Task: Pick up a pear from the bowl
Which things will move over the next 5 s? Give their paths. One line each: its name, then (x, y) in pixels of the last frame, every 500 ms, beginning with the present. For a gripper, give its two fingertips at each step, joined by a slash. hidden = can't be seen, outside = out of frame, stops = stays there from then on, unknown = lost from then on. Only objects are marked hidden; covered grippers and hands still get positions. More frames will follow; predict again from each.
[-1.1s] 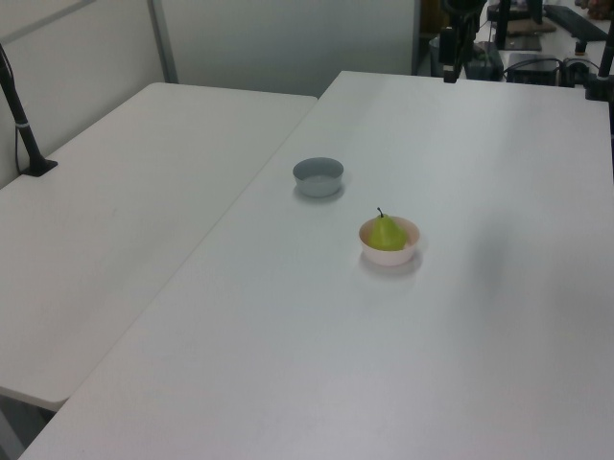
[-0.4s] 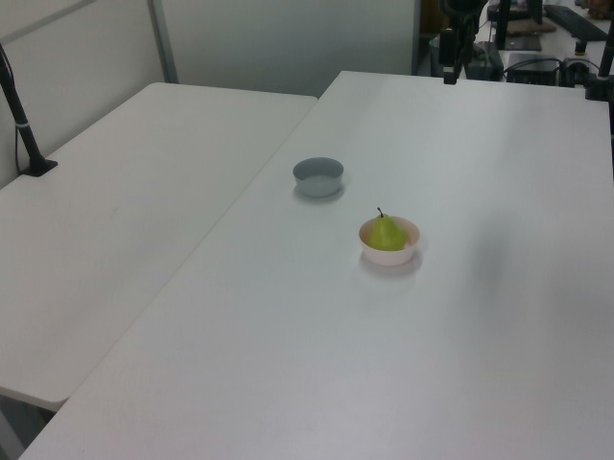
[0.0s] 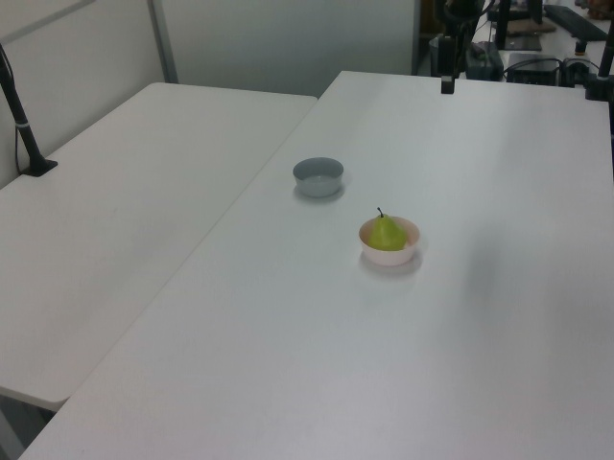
green pear: (388, 236) (388, 236) (388, 236) (388, 236) (388, 236) (388, 236) (388, 236) (388, 236) (387, 235) (387, 226) (390, 200)
gripper: (458, 73)/(448, 93) (443, 99)/(440, 121) (410, 166)/(408, 191) (397, 194)/(396, 220) (392, 209)/(391, 235) (390, 217)/(390, 244) (391, 221)/(391, 247) (389, 226)/(390, 250) (389, 226)/(389, 249) (390, 221)/(390, 244) (393, 188)/(392, 211)

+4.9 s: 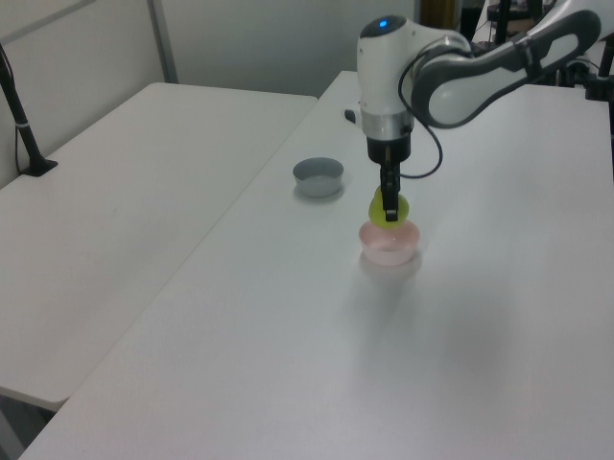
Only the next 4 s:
green pear: (389, 208) (396, 171) (413, 134) (415, 133) (414, 147) (412, 163) (412, 167) stops
gripper: (392, 198)/(392, 221) (401, 161)/(398, 184) (419, 123)/(415, 143) (426, 115)/(421, 134) (422, 139)/(417, 158) (417, 156)/(412, 175) (416, 158)/(411, 177) (416, 155)/(411, 177) (420, 123)/(412, 146)

